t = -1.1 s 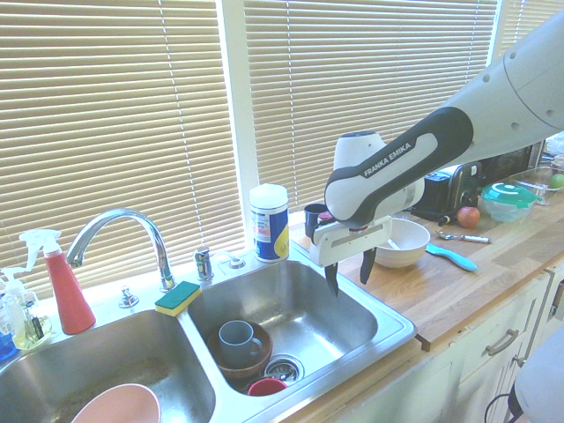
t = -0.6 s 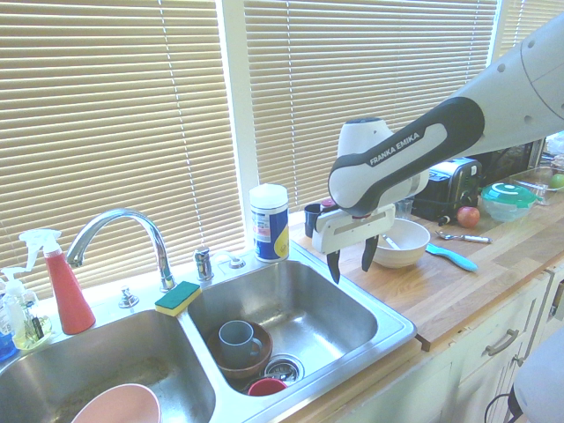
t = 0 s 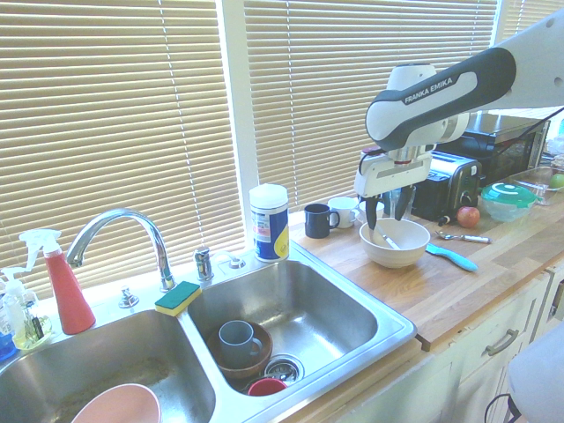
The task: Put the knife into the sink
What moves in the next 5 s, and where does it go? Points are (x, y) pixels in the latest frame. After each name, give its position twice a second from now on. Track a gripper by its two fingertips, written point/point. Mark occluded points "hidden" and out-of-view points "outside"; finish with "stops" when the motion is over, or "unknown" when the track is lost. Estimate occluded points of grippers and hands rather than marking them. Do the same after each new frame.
silver knife: (378, 228) (378, 228) (378, 228) (378, 228) (378, 228) (378, 228) (379, 230) (378, 231) (378, 224) (364, 203) (323, 213)
robot gripper: (372, 229)/(397, 220) (396, 237)/(419, 229) (398, 247)/(421, 240) (392, 244)/(414, 237) (382, 244)/(404, 237) (377, 246)/(398, 239) (381, 247)/(393, 242) (382, 246)/(389, 242) (380, 237)/(386, 234) (363, 212)/(370, 210) (322, 222)/(330, 219)

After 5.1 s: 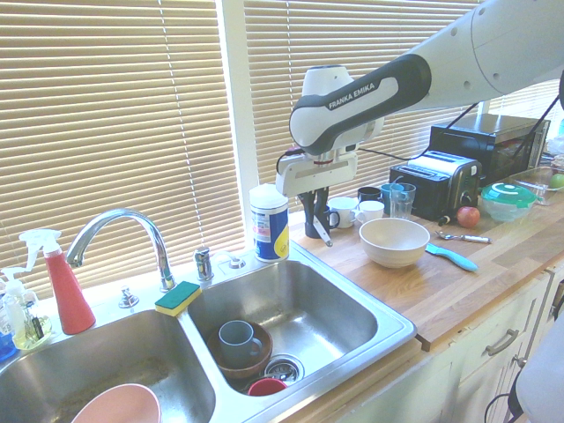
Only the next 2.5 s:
silver knife: (312, 216) (296, 269) (296, 312) (294, 335) (290, 343) (286, 350)
robot gripper: (311, 225)/(319, 222) (296, 277)/(303, 274) (296, 321)/(303, 317) (294, 343)/(301, 340) (290, 351)/(297, 348) (287, 360)/(294, 357)

